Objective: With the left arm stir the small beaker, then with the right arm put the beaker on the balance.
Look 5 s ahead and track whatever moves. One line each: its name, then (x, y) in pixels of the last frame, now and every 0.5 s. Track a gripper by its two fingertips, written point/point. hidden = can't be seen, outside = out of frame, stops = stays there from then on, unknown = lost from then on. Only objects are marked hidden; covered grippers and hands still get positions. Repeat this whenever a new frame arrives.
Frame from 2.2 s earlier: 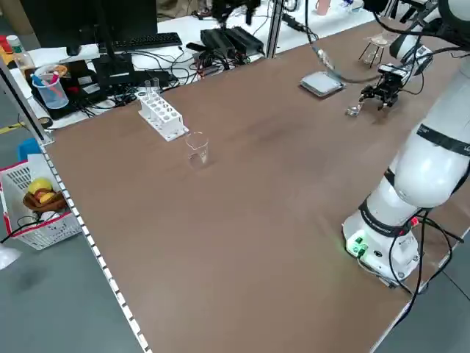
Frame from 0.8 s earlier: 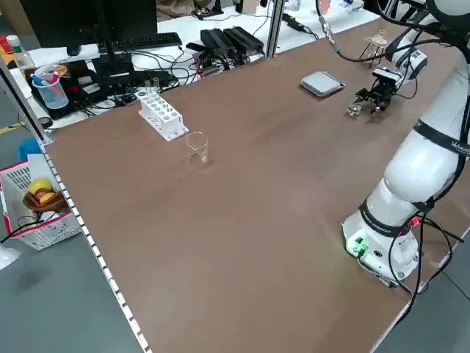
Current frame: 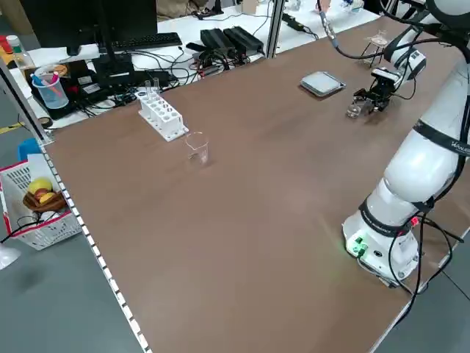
small glass beaker: (355, 107) (355, 107) (355, 107) (354, 99) (352, 90) (349, 81) (343, 70) (337, 62) (333, 68) (330, 69) (328, 70)
right gripper: (352, 104)/(369, 113) (350, 107)/(365, 114) (347, 110)/(361, 115) (346, 100)/(359, 106) (344, 91)/(357, 96) (341, 81)/(353, 86) (336, 69)/(347, 75) (331, 61)/(340, 67) (327, 65)/(336, 71) (325, 66)/(334, 72) (323, 66)/(332, 73)

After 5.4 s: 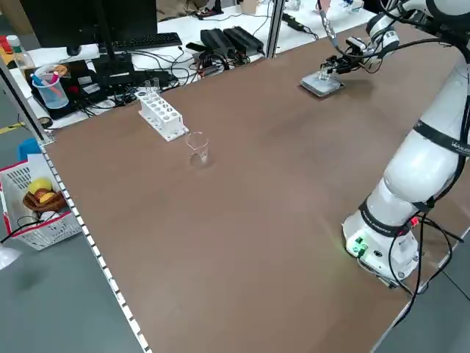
right gripper: (321, 67)/(330, 74) (321, 65)/(332, 74) (322, 63)/(334, 73) (324, 61)/(335, 72) (328, 57)/(340, 66) (335, 46)/(346, 54) (344, 28)/(352, 33) (351, 14)/(358, 17) outside outside outside

